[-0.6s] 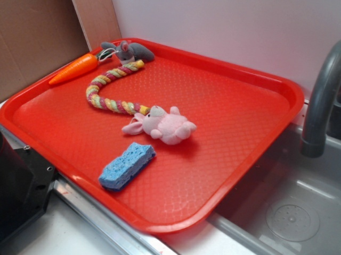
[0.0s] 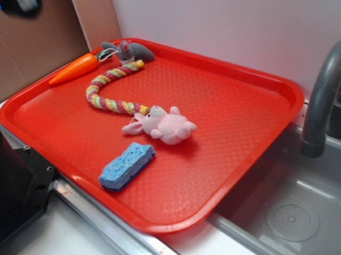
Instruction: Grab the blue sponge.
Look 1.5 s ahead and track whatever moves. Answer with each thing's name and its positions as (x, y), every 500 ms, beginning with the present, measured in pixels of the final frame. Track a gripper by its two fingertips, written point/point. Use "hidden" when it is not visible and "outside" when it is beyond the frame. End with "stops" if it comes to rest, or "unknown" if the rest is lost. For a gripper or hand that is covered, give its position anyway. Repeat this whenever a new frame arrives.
robot's right gripper: (3, 12)/(34, 17) (97, 117)/(134, 127) (114, 160)/(146, 177) (106, 183)/(126, 194)

